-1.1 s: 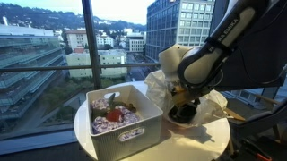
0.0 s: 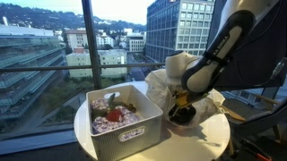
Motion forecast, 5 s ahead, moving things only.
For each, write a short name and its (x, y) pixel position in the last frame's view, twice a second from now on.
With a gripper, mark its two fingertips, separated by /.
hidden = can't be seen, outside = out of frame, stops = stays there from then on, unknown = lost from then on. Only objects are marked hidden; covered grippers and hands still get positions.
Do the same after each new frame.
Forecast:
black bowl: (183, 114) (182, 115) (182, 113) (185, 112) (186, 112) (186, 106) (187, 98) (187, 93) (190, 93) (192, 93) (203, 89)
white plastic bag with red print: (183, 99) (183, 99) (183, 98) (183, 98) (183, 98) (182, 96) (181, 94) (181, 93) (183, 95) (184, 97) (190, 97)
gripper: (185, 113)/(172, 120) (184, 115)/(174, 123) (184, 117)/(178, 124) (182, 120)/(181, 121) (181, 120)/(181, 120) (182, 111)/(181, 112) (179, 100)/(178, 100) (174, 95)/(174, 95) (170, 92)/(169, 92) (179, 91)/(178, 91) (185, 87)/(184, 87)

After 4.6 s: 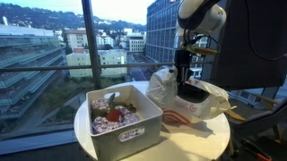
black bowl: (193, 93) (206, 88) (221, 86) (237, 83) (235, 67) (217, 53) (188, 60) (158, 67) (138, 81) (131, 94) (133, 109)
white plastic bag with red print: (185, 97) (191, 97) (197, 100) (201, 104) stops
gripper: (180, 90)/(180, 90) (187, 86)/(187, 86) (212, 84)/(211, 84) (223, 90)/(223, 91) (224, 76)/(223, 76) (202, 57)/(202, 58) (172, 53)/(172, 54) (144, 61)/(143, 61) (129, 81)/(129, 81) (123, 95)/(123, 95) (123, 102)/(121, 104)

